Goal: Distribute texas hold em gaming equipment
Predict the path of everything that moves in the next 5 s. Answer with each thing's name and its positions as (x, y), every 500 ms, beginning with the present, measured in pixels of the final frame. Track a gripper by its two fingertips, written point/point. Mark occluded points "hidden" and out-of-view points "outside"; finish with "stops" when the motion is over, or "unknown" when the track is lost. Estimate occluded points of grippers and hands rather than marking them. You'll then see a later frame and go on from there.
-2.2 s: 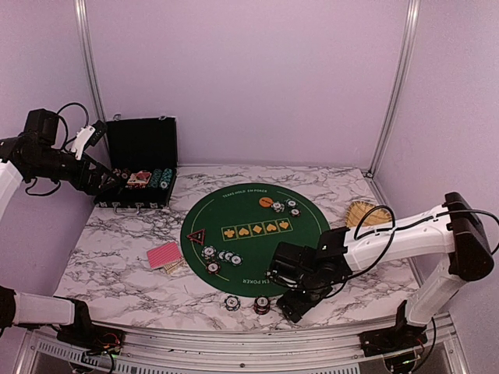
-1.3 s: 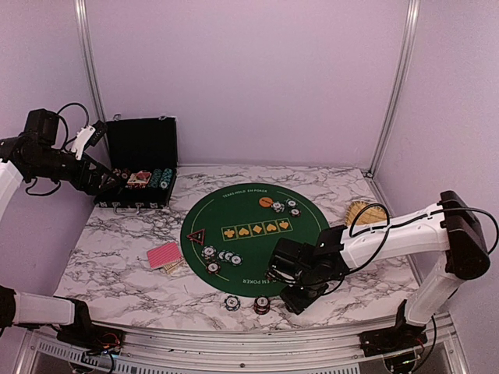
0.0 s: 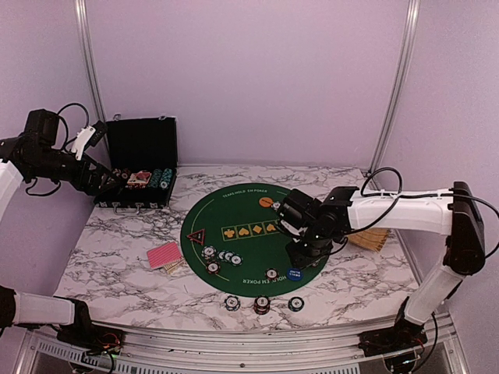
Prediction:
robot's left gripper: (102, 169)/(120, 182) (103, 176)/(120, 189) (103, 178)/(120, 191) (117, 194)/(132, 212) (138, 236)/(149, 257) (148, 249)/(157, 272) stops
robot's right gripper: (293, 264)/(304, 258) (288, 261)/(299, 256) (284, 260)/(298, 253) (276, 245)/(295, 236) (264, 228)/(293, 219) (262, 225)/(291, 218) stops

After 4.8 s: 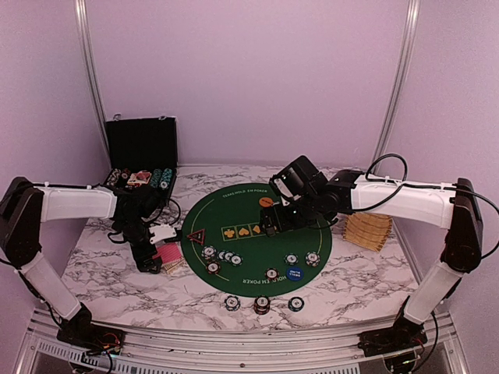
deck of red-backed cards: (164, 255) (165, 255) (165, 254) (165, 253) (166, 252) (166, 251) (166, 248) (168, 239) (169, 223) (173, 220) (177, 210)
robot's left gripper: (150, 248)/(158, 272) (149, 249)/(157, 273) (150, 250)/(157, 273) (150, 252)/(156, 271) (150, 252)/(155, 268) (149, 252)/(155, 268) (150, 246)/(156, 263) (152, 246)/(159, 262) (156, 222)/(163, 239) (162, 219)/(169, 235) (166, 209)/(172, 227)
robot's right gripper: (260, 227)/(289, 220) (260, 228)/(289, 221) (260, 228)/(289, 221) (260, 230)/(290, 222) (258, 231)/(287, 225) (256, 233)/(283, 227) (246, 231)/(272, 230) (232, 229)/(255, 232) (211, 225)/(231, 232) (190, 212)/(205, 225) (183, 201)/(193, 218)

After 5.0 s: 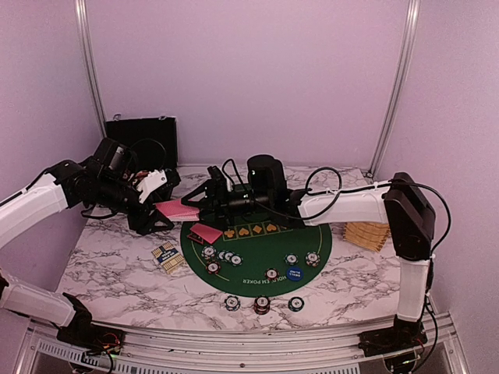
deck of red-backed cards: (177, 210) (176, 209) (176, 208) (171, 219) (171, 223) (172, 226) (172, 227) (171, 229) (171, 230) (172, 232) (156, 253)
robot's left gripper: (166, 208)/(172, 226) (165, 208)/(171, 227) (165, 207)/(170, 227) (170, 206)/(176, 240) (170, 212)/(174, 239) (169, 217)/(173, 241) (168, 220)/(172, 243) (169, 214)/(174, 245) (171, 214)/(171, 248) (170, 223)/(169, 253) (171, 224)/(170, 248)
robot's right gripper: (183, 202)/(193, 219) (181, 201)/(187, 213) (179, 205)/(180, 209) (172, 217)/(174, 220) (171, 219)/(173, 222) (168, 219)/(172, 226) (175, 227)/(178, 233) (175, 226)/(177, 229) (174, 230)/(176, 233) (174, 233)/(176, 236) (173, 231)/(178, 238)

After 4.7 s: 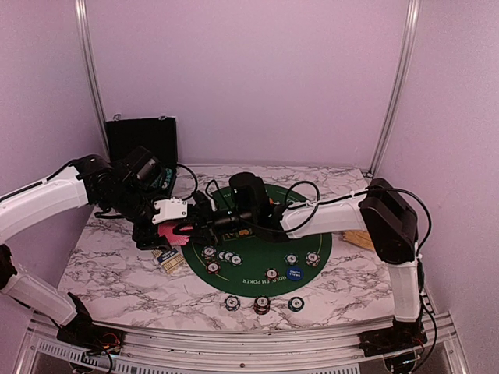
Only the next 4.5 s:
deck of red-backed cards: (172, 232) (146, 267) (124, 292) (118, 290) stops
red-backed playing card: hidden hidden (177, 232) (177, 236) (178, 242) (170, 246) (165, 261) stops
bunch of red-backed cards: hidden hidden (165, 281) (174, 292) stops
robot's left gripper: (171, 223)/(170, 250) (171, 225)/(170, 247) (171, 226)/(171, 248) (166, 224)/(166, 257) (150, 215)/(155, 246) (144, 211)/(153, 240) (131, 210)/(145, 234) (120, 217)/(141, 231) (116, 211)/(140, 218) (108, 205)/(133, 207)
robot's right gripper: (174, 233)/(176, 236) (172, 229)/(178, 238) (174, 232)/(176, 235) (177, 237)/(177, 237) (180, 244)/(180, 244) (168, 241)/(172, 244) (188, 249)/(209, 252) (279, 195)/(309, 195) (369, 212)/(398, 217) (370, 207)/(398, 210)

